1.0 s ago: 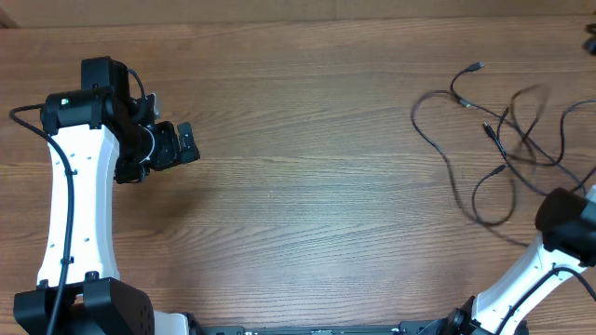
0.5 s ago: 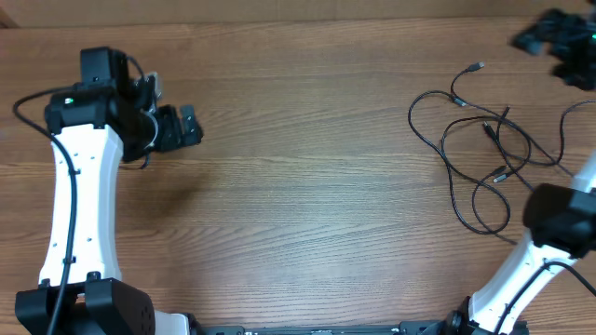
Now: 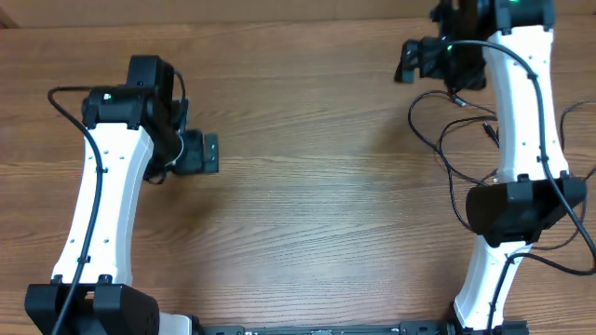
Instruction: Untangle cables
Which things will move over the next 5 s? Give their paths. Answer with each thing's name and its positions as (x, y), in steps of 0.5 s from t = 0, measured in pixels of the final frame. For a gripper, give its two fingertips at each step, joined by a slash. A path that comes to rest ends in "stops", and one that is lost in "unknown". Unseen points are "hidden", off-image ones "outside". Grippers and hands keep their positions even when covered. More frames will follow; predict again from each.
robot's left gripper: (165, 171)/(214, 166) (149, 206)/(202, 199) (133, 213)/(191, 207) (135, 216)/(192, 209) (134, 216)/(192, 209) (135, 216)/(192, 210) (135, 216)/(192, 210) (135, 216)/(192, 210) (135, 216)/(192, 210) (135, 216)/(192, 210) (131, 200)/(189, 195)
robot's right gripper: (402, 87)/(449, 88) (405, 141)/(454, 143) (438, 143)/(495, 143) (445, 161)/(504, 162) (443, 156)/(501, 156) (467, 164)/(528, 166) (461, 173)/(521, 173) (433, 189)/(484, 186) stops

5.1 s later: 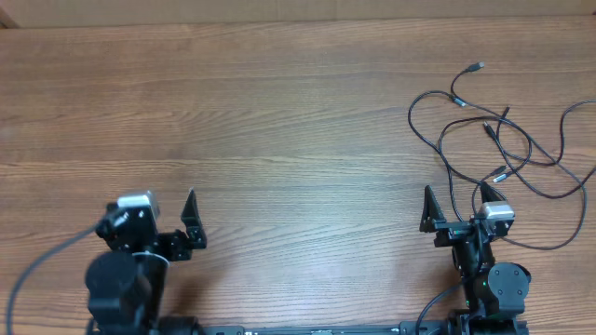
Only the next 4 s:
robot's left gripper: (134, 197)/(191, 193) (127, 184)/(186, 181) (152, 193)/(205, 194) stops

